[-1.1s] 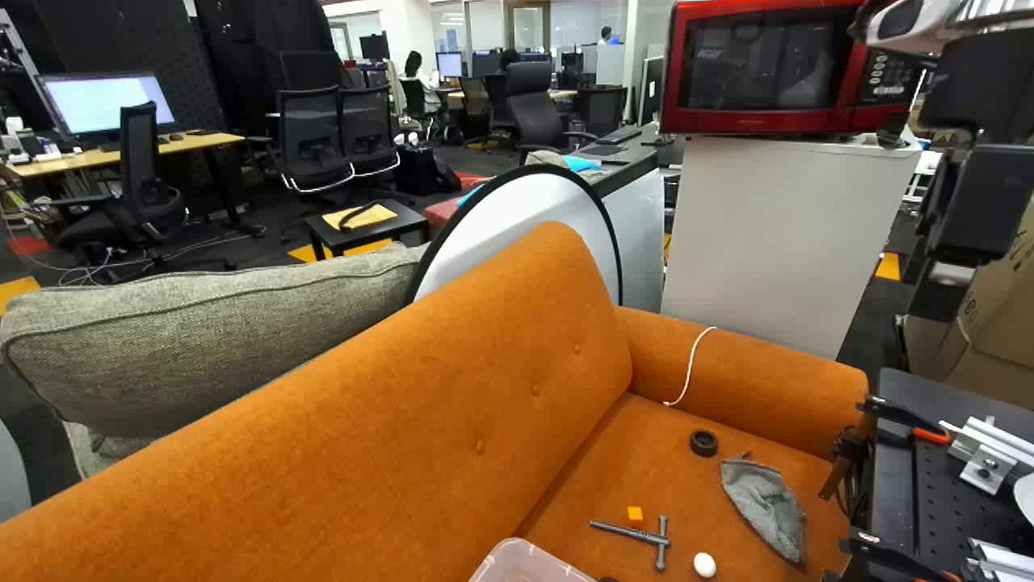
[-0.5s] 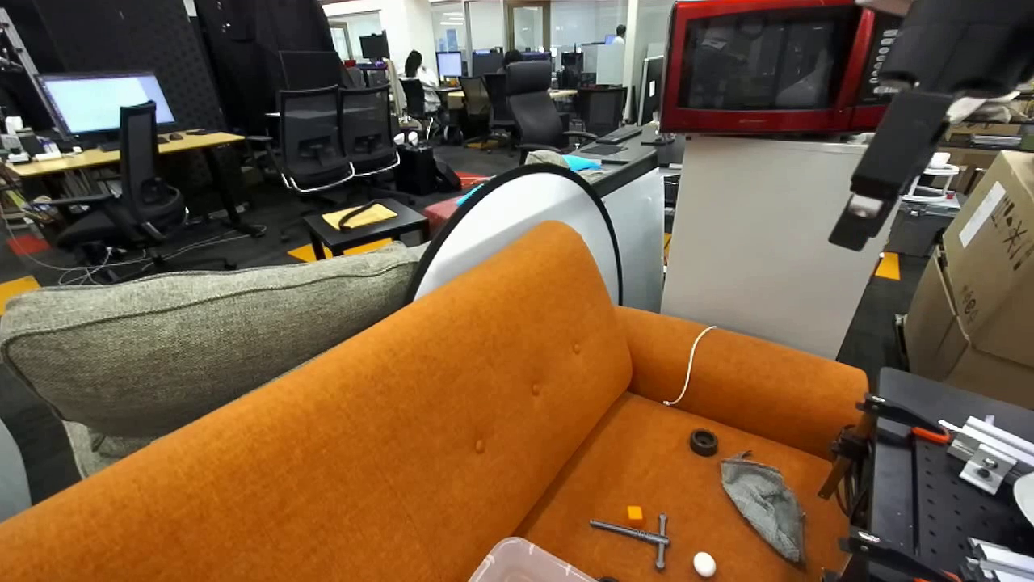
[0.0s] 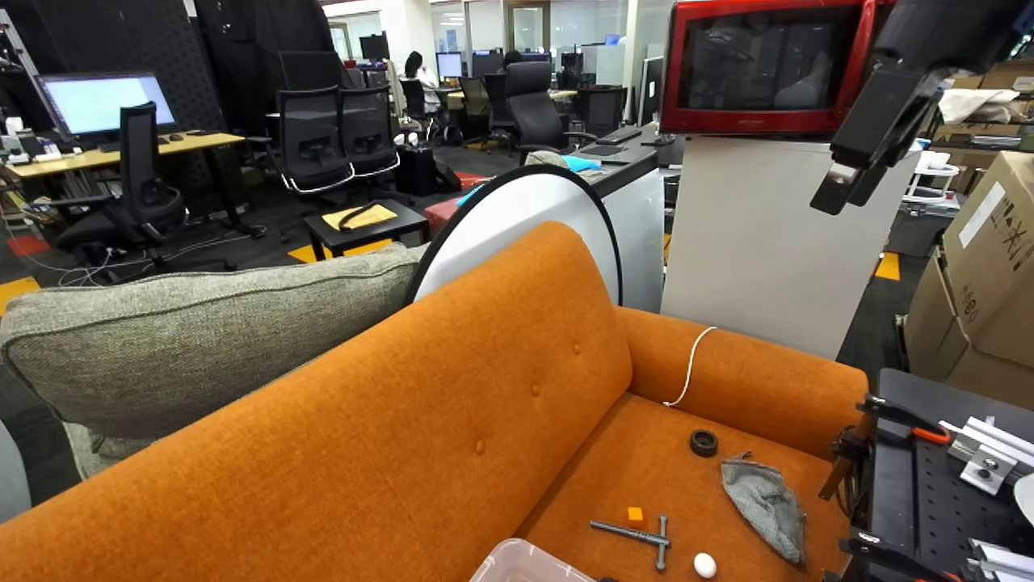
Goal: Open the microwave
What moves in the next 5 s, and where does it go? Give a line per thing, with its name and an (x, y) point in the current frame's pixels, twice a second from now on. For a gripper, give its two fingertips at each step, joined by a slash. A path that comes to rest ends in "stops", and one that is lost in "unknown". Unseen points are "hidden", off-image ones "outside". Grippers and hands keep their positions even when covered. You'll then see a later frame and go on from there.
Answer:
black two-finger gripper: (824, 210)/(856, 204) (768, 163)/(811, 171) (746, 109)/(800, 126) (757, 75)/(814, 92) (781, 57)/(836, 69) (808, 34)/(862, 45) (829, 24)/(881, 35) (844, 18)/(895, 27) (851, 6)/(902, 14) (849, 9)/(894, 16) (843, 25)/(884, 33)

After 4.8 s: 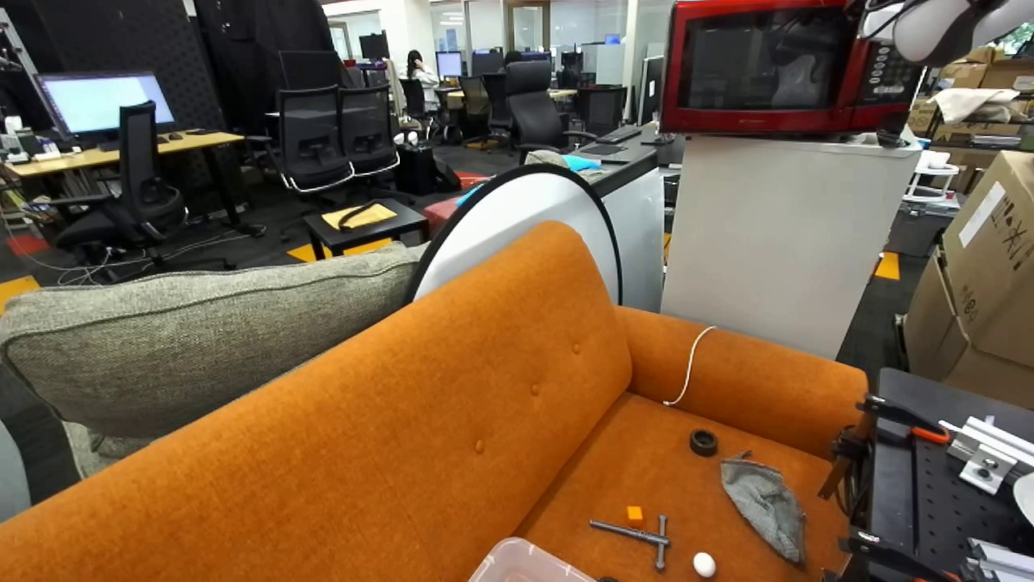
black two-finger gripper: (845, 18)/(887, 26) (839, 36)/(879, 43) (837, 43)/(876, 49) (836, 48)/(874, 55) (840, 45)/(870, 50) (845, 42)/(866, 45) (845, 42)/(859, 46) (844, 45)/(858, 48) (839, 50)/(854, 53) (839, 49)/(859, 55) (851, 30)/(886, 41)

